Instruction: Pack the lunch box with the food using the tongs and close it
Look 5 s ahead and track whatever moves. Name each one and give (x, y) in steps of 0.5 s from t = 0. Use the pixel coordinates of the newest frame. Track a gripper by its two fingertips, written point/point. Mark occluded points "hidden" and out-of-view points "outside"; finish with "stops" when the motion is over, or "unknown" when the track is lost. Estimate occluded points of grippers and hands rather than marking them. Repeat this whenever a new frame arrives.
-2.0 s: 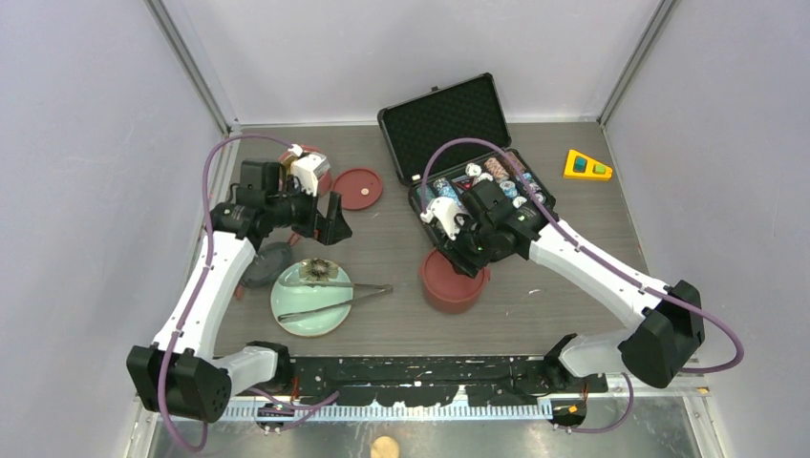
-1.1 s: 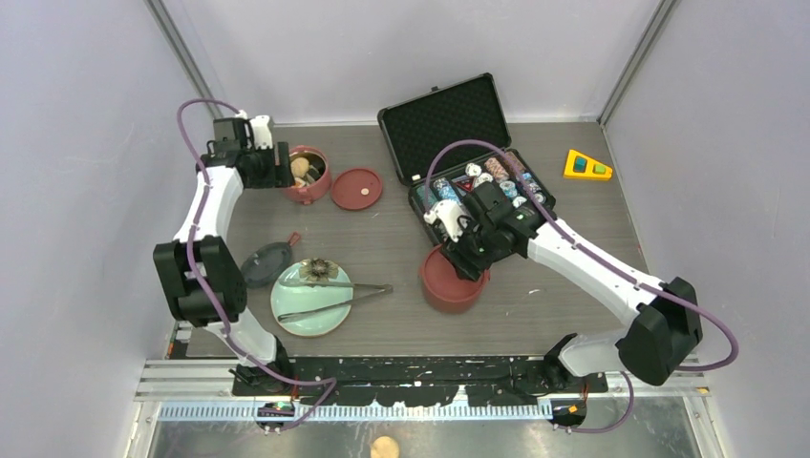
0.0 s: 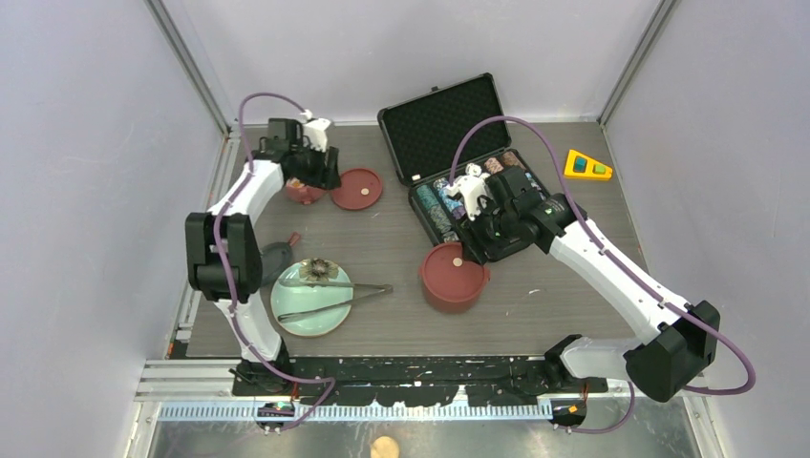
round red lid: (358, 189) (358, 189) (358, 190) (350, 197) (330, 172) (310, 171) (305, 172) (305, 174) (305, 176) (305, 176) (311, 185)
robot's left gripper: (325, 178)/(341, 183) (352, 191)/(366, 201) (363, 203)/(371, 210) (366, 210)/(367, 211) (358, 188)/(359, 189) (325, 166)/(326, 167) (322, 176)/(323, 177) (317, 177)/(319, 178) (319, 178)/(321, 179) (320, 179)/(322, 180) (325, 191)/(326, 192)

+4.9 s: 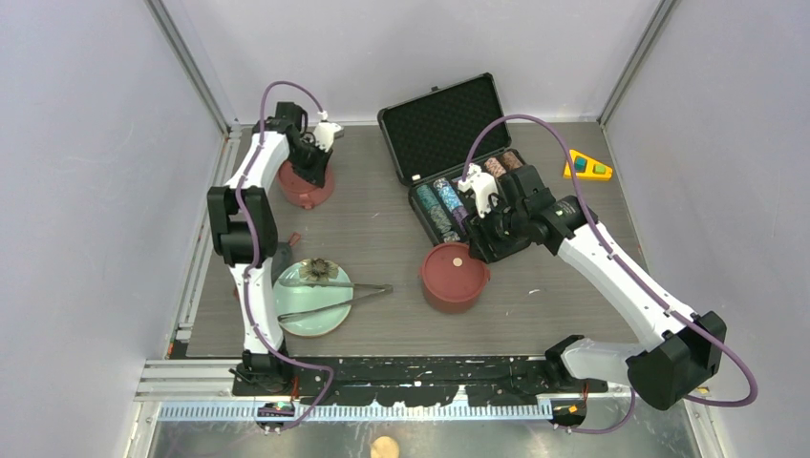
round red lid: (305, 178) (329, 205) (340, 220) (340, 218) (344, 216) (351, 215) (351, 221) stops
red lunch box tier with side clasps: (305, 181) (329, 209) (340, 223) (340, 221) (344, 221) (351, 220) (352, 225) stops
robot's left gripper: (323, 184)/(324, 185) (337, 216)/(338, 217) (336, 234)/(335, 241) (315, 195)/(328, 206) (310, 215)/(321, 217) (327, 202)/(331, 205) (330, 203)/(335, 212) (328, 170)/(343, 195) (349, 200)/(362, 224) (351, 200)/(363, 224) (358, 205)/(368, 227)
robot's right gripper: (472, 254)/(485, 240) (470, 252)/(484, 239) (470, 252)/(483, 239) (469, 251)/(483, 238) (468, 250)/(481, 237) (466, 249)/(479, 236) (458, 248)/(470, 236) (452, 239)/(465, 227) (435, 218)/(449, 209) (426, 218)/(440, 211) (425, 217)/(439, 210)

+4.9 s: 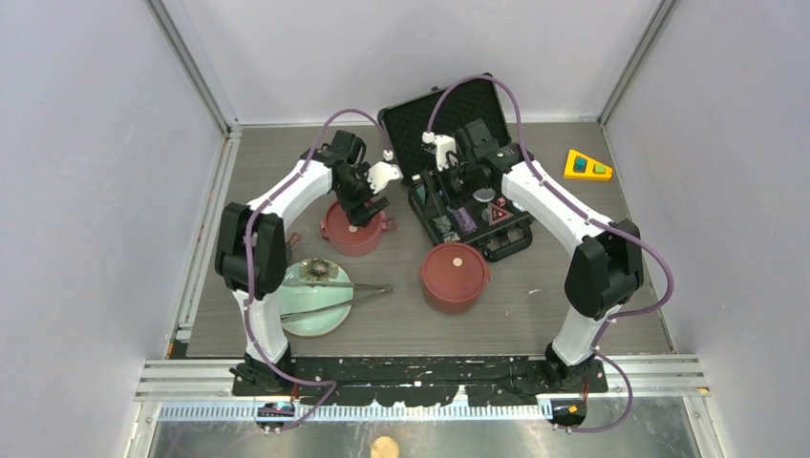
robot's left gripper: (357, 204)/(368, 227) (355, 201)/(366, 226) (358, 204)/(368, 224) (366, 210)/(371, 222) (359, 212)/(365, 225) (351, 226)/(358, 241) (348, 220)/(357, 237) (326, 203)/(340, 222) (297, 194)/(316, 219) (310, 211)/(316, 232) (313, 212)/(318, 230)
robot's right gripper: (425, 217)/(439, 210) (429, 213)/(443, 206) (433, 214)/(447, 207) (436, 217)/(450, 210) (438, 217)/(451, 211) (438, 217)/(452, 210) (439, 218)/(453, 211) (431, 204)/(446, 191) (394, 207)/(401, 181) (393, 229)/(395, 206) (392, 234)/(391, 215)

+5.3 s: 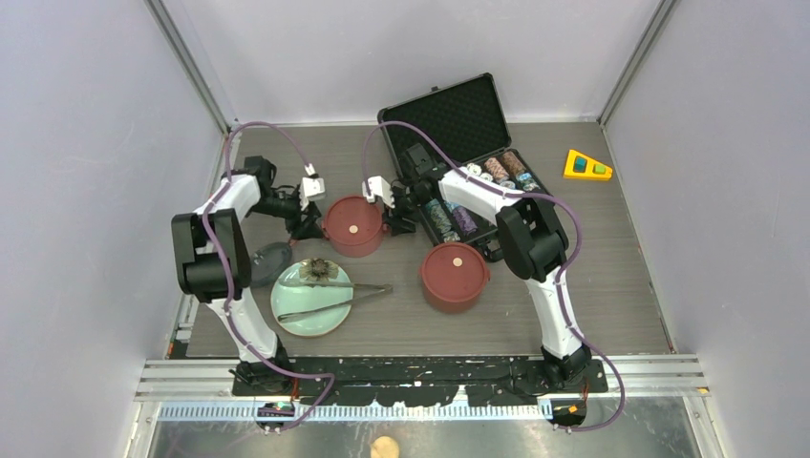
round red lid: (354, 224) (354, 224) (354, 224) (354, 224) (353, 223) (355, 219) (363, 211) (375, 209) (395, 220) (423, 245) (444, 261)
red lunch box tier with side clasps: (354, 226) (354, 226) (354, 226) (354, 226) (353, 226) (355, 223) (363, 214) (376, 213) (397, 223) (424, 248) (444, 265)
robot's left gripper: (321, 216)/(324, 235) (325, 219)/(327, 235) (326, 222)/(326, 232) (326, 224)/(327, 231) (325, 221)/(326, 228) (326, 216)/(327, 223) (333, 209)/(334, 216) (344, 204)/(345, 212) (364, 212)/(364, 221) (393, 236)/(392, 244) (412, 253)/(412, 262)
robot's right gripper: (392, 234)/(390, 217) (388, 231)/(385, 214) (383, 229)/(380, 216) (383, 227)/(381, 219) (383, 229)/(382, 221) (384, 223)/(384, 215) (393, 216)/(393, 208) (407, 213)/(407, 204) (428, 226)/(428, 217) (460, 251)/(460, 241) (481, 270)/(482, 260)

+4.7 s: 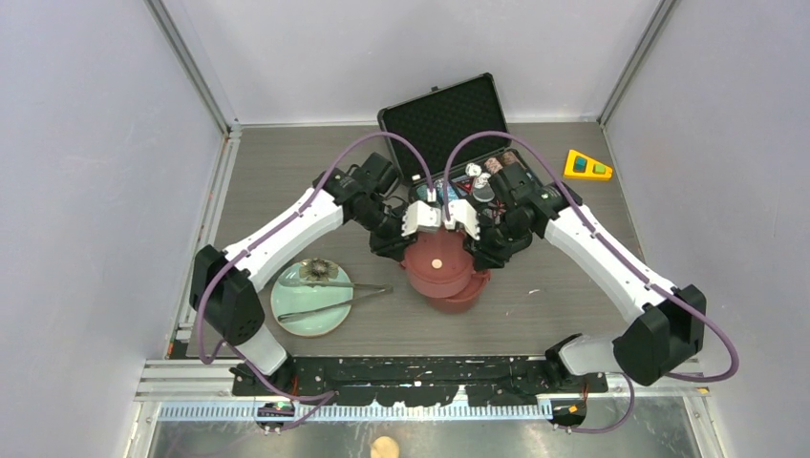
round red lid: (437, 259) (450, 263) stops
robot's left gripper: (405, 250)/(404, 259) (418, 254)/(417, 263) (422, 254)/(422, 263) (421, 254)/(421, 267) (419, 250)/(420, 266) (420, 254)/(420, 272) (411, 264)/(411, 283) (397, 219)/(404, 253) (401, 230)/(406, 257) (408, 259)/(409, 276) (406, 265)/(408, 284)
robot's right gripper: (474, 267)/(474, 257) (487, 273)/(487, 263) (490, 272)/(491, 263) (490, 276)/(490, 260) (489, 266)/(492, 245) (494, 277)/(497, 256) (499, 280)/(503, 261) (480, 237)/(488, 215) (458, 261)/(463, 242) stops

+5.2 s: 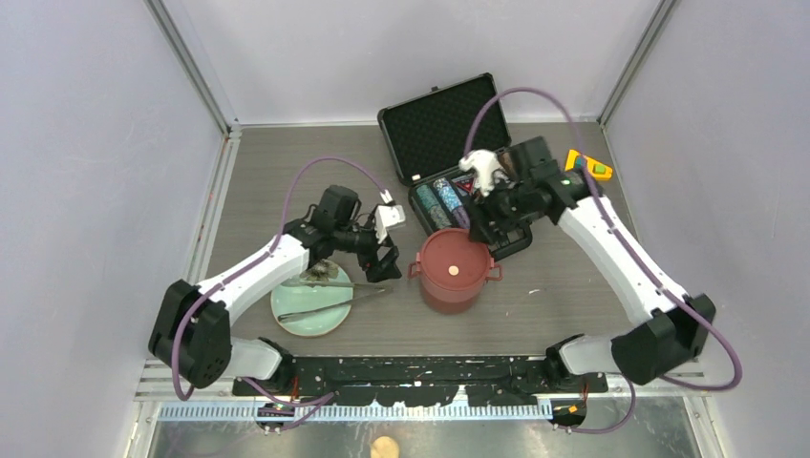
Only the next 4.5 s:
round red lid: (453, 262) (453, 262) (453, 262) (453, 262) (453, 262) (453, 262) (440, 261) (425, 255) stops
red lunch box tier with side clasps: (453, 267) (453, 267) (453, 267) (453, 267) (453, 267) (452, 267) (439, 265) (425, 260) stops
red lidded lunch box tier: (452, 280) (452, 280) (452, 280) (452, 280) (452, 280) (449, 280) (439, 277) (425, 274) stops
robot's left gripper: (393, 245)/(401, 275) (372, 249)/(398, 268) (373, 259)/(402, 273) (362, 242)/(388, 256) (361, 239)/(387, 252) (361, 239)/(387, 252) (355, 236)/(381, 247) (339, 239)/(367, 245) (340, 245)/(368, 248) (349, 253)/(374, 258)
robot's right gripper: (471, 238)/(486, 219) (508, 261)/(540, 252) (511, 259)/(543, 249) (513, 278)/(531, 249) (492, 285)/(497, 256) (482, 290)/(484, 263) (469, 290)/(471, 263) (455, 289)/(460, 262) (476, 264)/(500, 242) (471, 266)/(502, 260)

